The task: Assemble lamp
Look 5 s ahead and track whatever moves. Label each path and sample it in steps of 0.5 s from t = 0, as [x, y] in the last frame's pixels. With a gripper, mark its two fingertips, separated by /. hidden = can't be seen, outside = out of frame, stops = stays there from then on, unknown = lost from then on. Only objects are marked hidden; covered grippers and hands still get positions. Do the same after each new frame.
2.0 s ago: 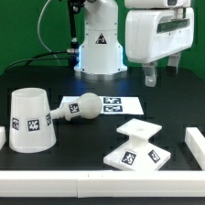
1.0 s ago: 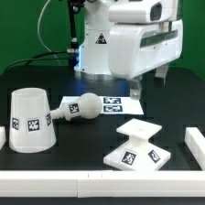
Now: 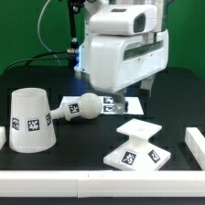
white square lamp base: [137, 147] [137, 147] [139, 147] [142, 146] [143, 146] [159, 155] [160, 155] [167, 156] [174, 156] [176, 156] [176, 156]
gripper: [122, 112]/[141, 101] [119, 127]/[139, 113] [126, 136]/[145, 121] [130, 135]/[145, 124] [133, 137]/[144, 125] [151, 146]/[157, 131] [153, 146]/[158, 132] [170, 150]/[167, 134] [172, 150]/[168, 134] [172, 126]/[164, 111] [158, 105]/[152, 93]

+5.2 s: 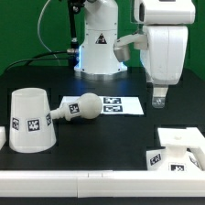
white light bulb: [79, 108] [79, 108] [79, 107] [78, 107] [76, 106] [77, 107] [82, 97] [90, 95] [98, 98] [105, 102] [112, 106]
gripper: [158, 105]/[152, 93] [119, 85]/[115, 75] [110, 85]/[108, 75] [87, 102]/[85, 90] [81, 113]/[80, 99] [81, 112]/[80, 101] [83, 100]/[88, 91] [89, 100]/[104, 91] [91, 100]/[107, 92] [98, 107]/[122, 102] [98, 107]/[123, 104]

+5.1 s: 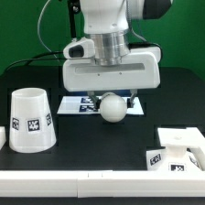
white light bulb: [113, 107] [114, 111] [116, 111] [121, 111] [127, 111] [129, 111] [130, 111] [134, 110] [134, 110] [134, 110] [139, 103]
gripper: [99, 108]/[125, 106] [104, 111]/[128, 112] [101, 111]/[131, 112] [105, 108]/[137, 107] [112, 109]/[144, 108] [112, 112]/[144, 110] [115, 111]/[147, 107] [118, 106]/[150, 102] [120, 105]/[151, 101] [118, 111]/[149, 107] [122, 110]/[147, 107]

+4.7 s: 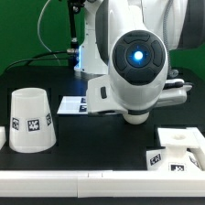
white light bulb: [135, 110] [141, 98] [147, 87] [152, 81] [167, 60] [164, 55] [172, 66] [178, 70] [186, 82] [182, 90] [180, 91]
gripper: [121, 111]/[148, 107] [122, 110]/[147, 107] [129, 96]/[155, 92] [138, 81]/[165, 76] [151, 63]/[184, 55] [148, 57]/[183, 50] [158, 66]/[196, 59] [162, 68]/[201, 61] [170, 80]/outside [165, 89]/[203, 82] [162, 89]/[201, 82]

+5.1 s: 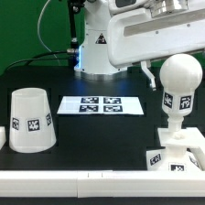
white light bulb: [179, 90] [181, 95] [182, 100] [183, 104] [182, 107] [179, 107] [177, 108] [176, 108] [175, 108] [178, 108] [178, 108]
gripper: [163, 88]/[201, 82] [165, 91]/[203, 85] [166, 101]/[203, 95] [166, 104]/[203, 99] [163, 105]/outside [159, 102]/outside [154, 87]/[202, 78] [151, 87]/[198, 77] [148, 97]/[195, 88] [159, 100]/[200, 93] [160, 100]/[198, 93]

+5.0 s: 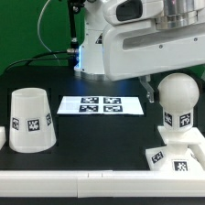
white square lamp base: [177, 154] [178, 155] [180, 158] stops
white light bulb: [178, 108] [178, 108] [178, 109] [181, 109] [188, 109] [181, 109] [181, 109] [183, 110] stops
gripper: [160, 100]/[198, 93] [160, 99]/[200, 94] [160, 96]/[196, 99] [165, 94]/[190, 102] [186, 92]/[195, 103] [172, 91]/outside [162, 94]/outside [162, 96]/outside [167, 95]/outside [170, 93]/outside [179, 92]/[202, 99]

